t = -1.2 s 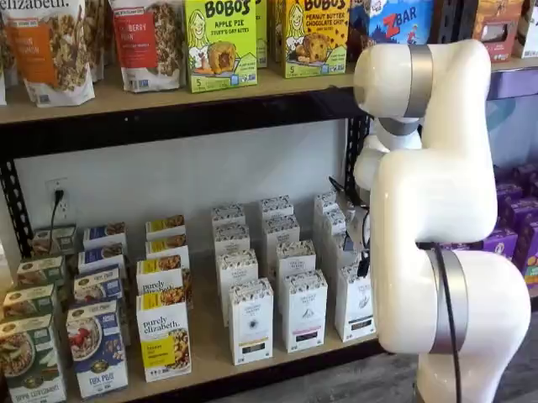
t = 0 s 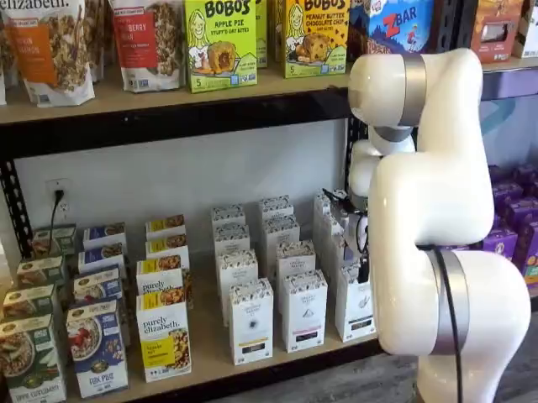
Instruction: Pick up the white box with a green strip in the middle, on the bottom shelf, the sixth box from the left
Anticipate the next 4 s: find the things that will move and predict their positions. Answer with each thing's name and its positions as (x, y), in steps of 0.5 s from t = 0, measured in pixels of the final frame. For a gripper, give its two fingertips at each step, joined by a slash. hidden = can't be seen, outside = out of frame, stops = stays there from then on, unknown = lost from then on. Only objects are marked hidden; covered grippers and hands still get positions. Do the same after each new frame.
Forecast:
robot gripper: (362, 282)/(395, 276) (362, 289)/(395, 283) (362, 292)/(394, 287) (361, 295)/(393, 289) (360, 296)/(391, 290) (360, 296)/(388, 290) stops

